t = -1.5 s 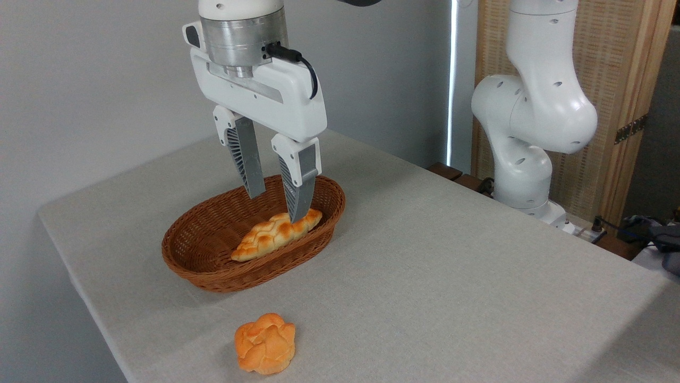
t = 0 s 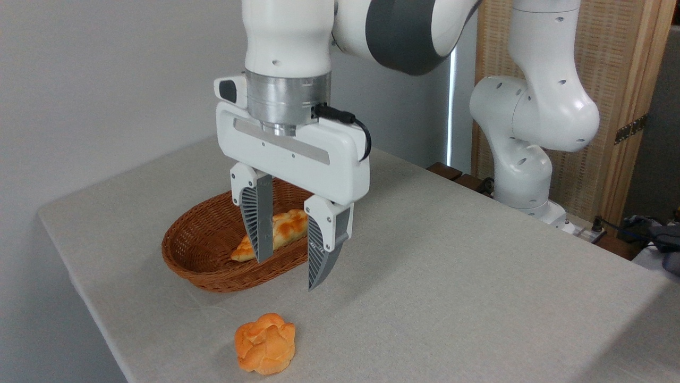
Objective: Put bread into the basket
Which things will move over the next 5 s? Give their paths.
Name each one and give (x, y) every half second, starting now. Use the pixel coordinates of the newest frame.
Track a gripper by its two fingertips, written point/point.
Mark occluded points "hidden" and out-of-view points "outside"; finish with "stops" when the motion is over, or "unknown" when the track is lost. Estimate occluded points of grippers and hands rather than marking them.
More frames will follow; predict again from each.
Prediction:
round orange bread roll: (265, 344) (265, 344) (265, 344) (265, 344) (264, 344) (264, 345) (262, 343) (259, 343) (252, 327) (248, 272) (245, 218)
robot gripper: (263, 262)/(312, 289) (252, 285)/(299, 315) (241, 309)/(286, 341) (238, 322)/(282, 356) (240, 325)/(282, 358) (237, 329)/(279, 362) (241, 330)/(272, 358) (241, 330)/(267, 354) (236, 315)/(258, 336) (234, 259)/(253, 278) (233, 204)/(249, 222)

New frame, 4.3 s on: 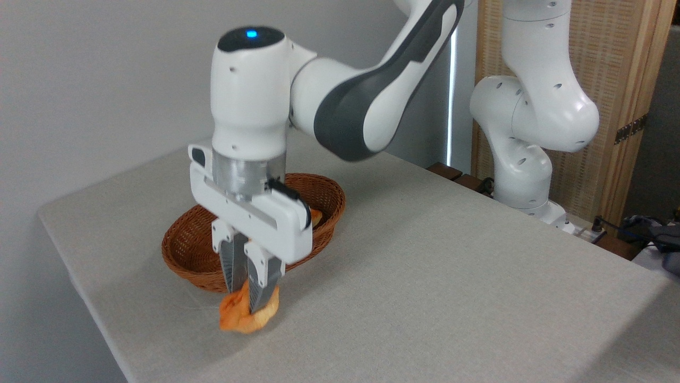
round orange bread roll: (249, 306) (246, 221) (242, 213) (240, 209) (214, 224) stops
robot gripper: (234, 294)/(254, 314) (235, 207)/(251, 224) (231, 198)/(245, 218) (231, 194)/(244, 215) (223, 198)/(242, 224) (216, 213)/(242, 242) (224, 217)/(256, 243) (229, 208)/(262, 233) (235, 199)/(268, 224) (237, 193)/(270, 217) (237, 190)/(270, 214)

